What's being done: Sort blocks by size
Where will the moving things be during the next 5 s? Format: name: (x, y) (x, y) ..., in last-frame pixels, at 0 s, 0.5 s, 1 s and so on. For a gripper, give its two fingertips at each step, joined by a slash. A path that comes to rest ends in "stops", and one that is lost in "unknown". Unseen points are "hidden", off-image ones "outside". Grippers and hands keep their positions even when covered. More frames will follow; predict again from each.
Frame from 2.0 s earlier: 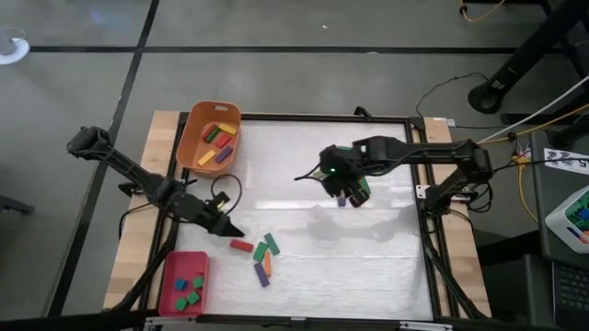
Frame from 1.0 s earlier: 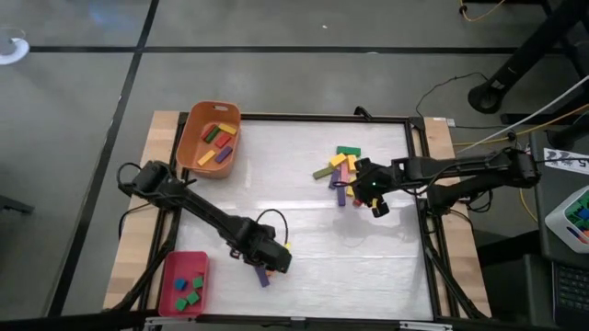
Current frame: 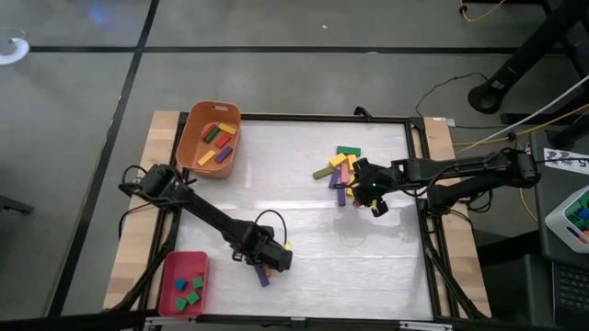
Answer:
orange long block: (267, 262) (267, 262) (266, 264) hidden hidden hidden (208, 148) stops
robot's left gripper: (266, 263)/(274, 264) (268, 263)/(275, 264) (275, 262)/(276, 262) (279, 202)/(281, 204) (226, 139)/(229, 140) (211, 133)/(218, 136) stops
robot's right gripper: (355, 197)/(350, 185) (354, 197)/(349, 185) (355, 197)/(350, 185) (357, 202)/(353, 191) stops

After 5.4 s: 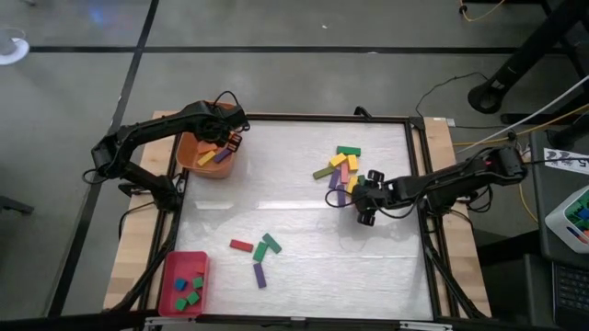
red cube: hidden hidden hidden (328, 193) (318, 187) (318, 188) (318, 190) (318, 190) (318, 190) (318, 190) (310, 193)
robot's left gripper: (210, 133)/(217, 136) (218, 132)/(225, 136) (246, 149)/(252, 153) (296, 172)/(301, 176) (310, 183)/(314, 186) (313, 188)/(318, 192) (312, 190)/(316, 194) (312, 189)/(317, 193) (310, 189)/(316, 194) (309, 185)/(318, 191) (317, 186)/(326, 192)
robot's right gripper: (356, 203)/(359, 192) (355, 203)/(358, 192) (352, 204)/(353, 196) (324, 198)/(324, 189) (315, 190)/(316, 181) stops

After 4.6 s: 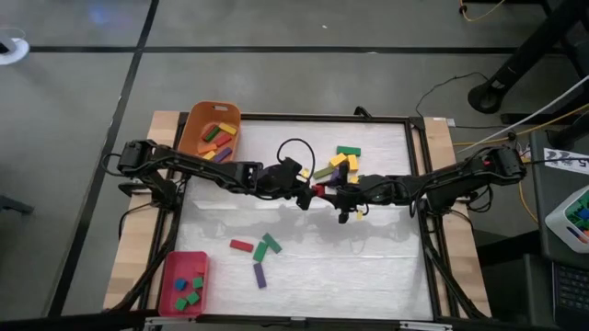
red cube: (318, 190) (308, 194) (298, 198) hidden hidden hidden (183, 273) stops
robot's left gripper: (310, 185)/(318, 191) (318, 186)/(325, 191) (315, 189)/(319, 193) (237, 237)/(240, 243) (198, 269)/(205, 275) (189, 266)/(198, 271) (187, 264)/(197, 270) (228, 226)/(234, 236) (249, 228)/(250, 240) (246, 238)/(246, 248) (247, 241)/(246, 250)
robot's right gripper: (316, 194)/(316, 185) (315, 191)/(316, 183) (315, 196)/(315, 184) (324, 212)/(320, 200) (329, 213)/(325, 202) stops

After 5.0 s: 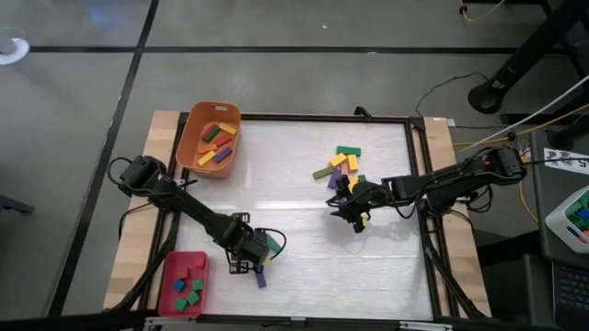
robot's left gripper: (247, 241)/(246, 250) (248, 241)/(247, 250) (249, 240)/(248, 245) (242, 206)/(242, 211) (230, 146)/(233, 151) (217, 128)/(225, 136) (220, 125)/(229, 131) stops
robot's right gripper: (330, 213)/(326, 202) (330, 213)/(326, 202) (330, 213)/(326, 202) (330, 213)/(326, 202) (329, 203)/(328, 191) (335, 202)/(335, 191) (336, 202)/(339, 192) (336, 199)/(342, 190) (336, 198)/(342, 190) (328, 200)/(333, 191) (327, 195)/(333, 186)

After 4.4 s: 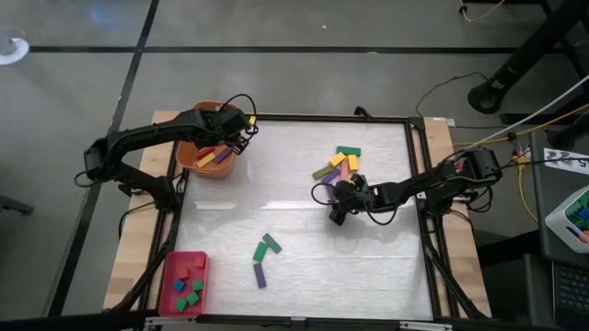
purple long block: hidden hidden hidden (318, 191) (296, 182) (292, 180) (293, 180) hidden hidden hidden (218, 160)
robot's left gripper: (222, 124)/(231, 131) (222, 124)/(231, 131) (223, 125)/(232, 131) (257, 153)/(264, 160) (275, 171)/(282, 178) (280, 177)/(286, 184) (283, 181)/(284, 184) (278, 180)/(279, 181) (249, 146)/(251, 147) (221, 126)/(224, 128) (217, 124)/(224, 129)
robot's right gripper: (328, 201)/(333, 193) (327, 194)/(333, 185) (327, 196)/(333, 190) (314, 194)/(316, 189) (290, 185)/(291, 179) (285, 183)/(285, 176) (283, 184)/(284, 177) (283, 187)/(284, 175) (307, 191)/(306, 180) (341, 194)/(340, 184) (353, 200)/(346, 193)

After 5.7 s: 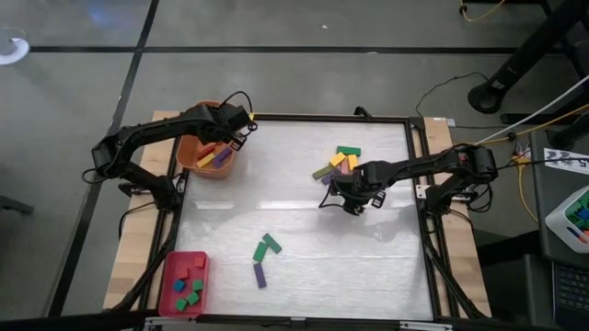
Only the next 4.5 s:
robot's left gripper: (217, 124)/(225, 129) (217, 124)/(225, 129) (219, 126)/(227, 132) (222, 128)/(230, 133) (252, 147)/(259, 152) (279, 153)/(285, 157) (291, 156)/(298, 161) stops
robot's right gripper: (355, 195)/(345, 190) (355, 194)/(345, 191) (354, 190)/(346, 186) (353, 190)/(349, 187) (314, 177)/(310, 173) (299, 156)/(298, 150) (296, 156)/(296, 150) (296, 156)/(296, 150) (297, 160)/(297, 153) (295, 162)/(295, 155)

